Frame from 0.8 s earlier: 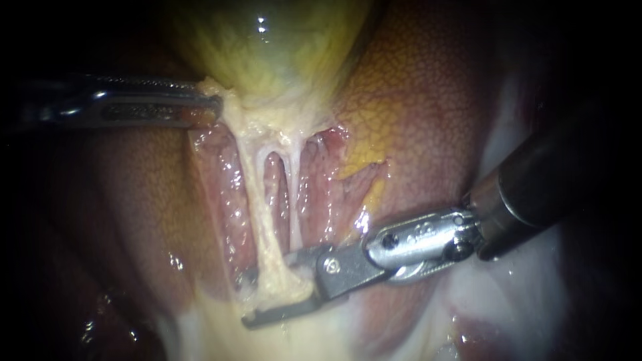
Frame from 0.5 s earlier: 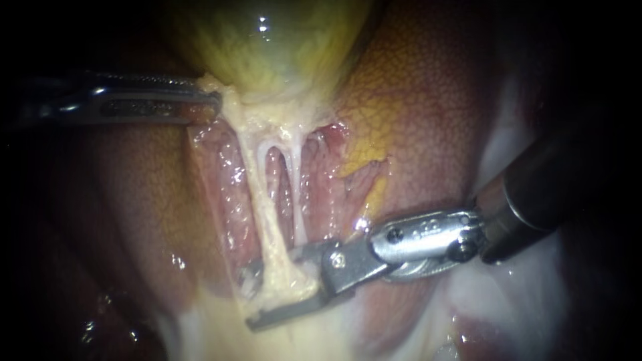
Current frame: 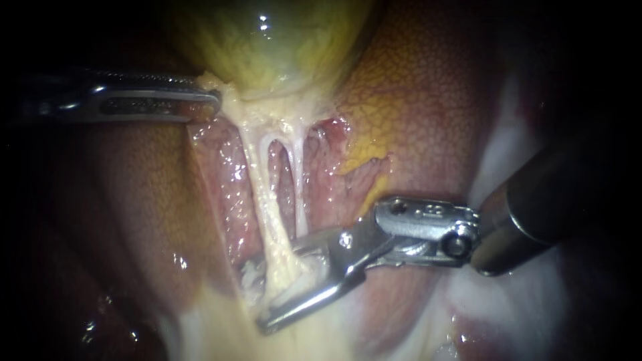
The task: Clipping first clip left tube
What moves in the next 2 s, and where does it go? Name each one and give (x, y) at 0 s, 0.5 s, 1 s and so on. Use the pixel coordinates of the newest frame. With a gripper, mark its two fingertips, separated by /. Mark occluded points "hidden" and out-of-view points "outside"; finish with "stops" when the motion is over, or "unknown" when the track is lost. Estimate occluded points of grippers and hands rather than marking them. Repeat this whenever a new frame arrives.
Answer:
white surgical clip: (286, 278) (273, 278) (264, 274) (253, 274) (245, 267)
thick cream-colored tube: (269, 212) (262, 212) (261, 210) (258, 210) (255, 210)
right gripper: (262, 329)/(238, 267) (255, 327)/(223, 273) (246, 322)/(215, 268) (225, 310)/(210, 277) (210, 299)/(202, 279)

